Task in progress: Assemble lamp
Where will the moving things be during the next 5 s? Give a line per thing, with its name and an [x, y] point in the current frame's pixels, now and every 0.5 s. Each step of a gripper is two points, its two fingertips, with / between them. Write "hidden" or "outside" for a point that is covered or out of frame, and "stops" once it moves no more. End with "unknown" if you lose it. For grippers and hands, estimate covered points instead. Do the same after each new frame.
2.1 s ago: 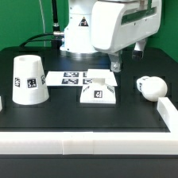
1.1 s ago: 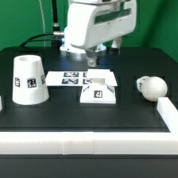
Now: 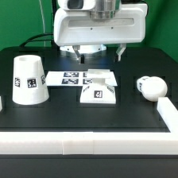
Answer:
white square lamp base: [98, 88] [98, 88] [98, 88] [99, 88] [101, 89] [111, 95] [135, 113] [143, 118] [150, 122] stops
gripper: [84, 63]/[113, 61] [85, 65]/[115, 64] [84, 77]/[113, 76] [88, 78]/[110, 78] [88, 78]/[110, 78] [97, 84]/[120, 82] [121, 101]/[148, 99] [137, 113]/[166, 110] [135, 113]/[169, 110] [128, 102]/[164, 98] [139, 75]/[171, 72]

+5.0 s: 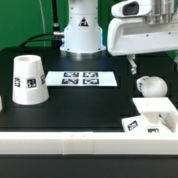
white lamp bulb: [152, 88] [152, 88] [152, 88] [152, 88] [152, 88] [152, 88] [152, 88] hidden [153, 76] [153, 60] [153, 56]
gripper: [139, 75]/[171, 72] [139, 74]/[171, 71] [140, 77]/[169, 71] [143, 75]/[172, 71] [141, 75]/[169, 71] [140, 82]/[168, 78] [141, 90]/[168, 86] [141, 95]/[167, 90] [143, 94]/[165, 89] [142, 62]/[167, 56] [142, 67]/[168, 61]

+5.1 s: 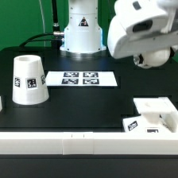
white lamp bulb: [153, 56] [152, 57] [154, 57] [157, 57] [160, 58] [162, 65] [161, 71] [158, 75] [158, 77] stops
gripper: [142, 61]/[168, 55] [143, 55]/[170, 50] [143, 55]/[172, 51] [139, 59]/[168, 56] [147, 56]/outside [150, 58]/outside [150, 71]/outside [147, 75]/[176, 72] [145, 76]/outside [144, 66]/outside [146, 60]/outside

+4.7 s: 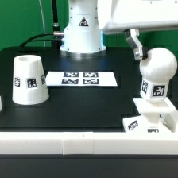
gripper: [147, 56]/outside [145, 61]/outside [144, 63]/[176, 56] [144, 68]/[174, 61] [145, 70]/[175, 62] [147, 69]/[172, 63] [142, 68]/[176, 64] [143, 66]/[176, 67] [145, 65]/[175, 70] [140, 65]/outside [136, 68]/outside

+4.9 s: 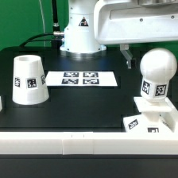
white lamp bulb: [157, 76] [157, 76] [157, 76] [157, 76] [157, 76] [156, 77] [154, 77] [154, 76] [154, 77] stops
gripper: [137, 67]/outside [141, 69]/[176, 64] [144, 71]/[171, 63] [156, 74]/[164, 63] [164, 76]/[156, 64] [162, 75]/[156, 65] [150, 75]/[160, 65] [145, 74]/[165, 66] [139, 72]/[171, 69] [136, 70]/[172, 71] [140, 69]/[171, 75]

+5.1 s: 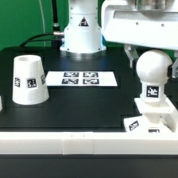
gripper: [140, 69]/[171, 75] [143, 68]/[168, 76] [139, 69]/[174, 75] [135, 72]/[176, 71] [137, 74]/[175, 68] [142, 77]/[170, 68] [151, 79]/[165, 69] [160, 81]/[153, 70] [163, 82]/[146, 71] [160, 81]/[148, 72] [150, 81]/[156, 72]

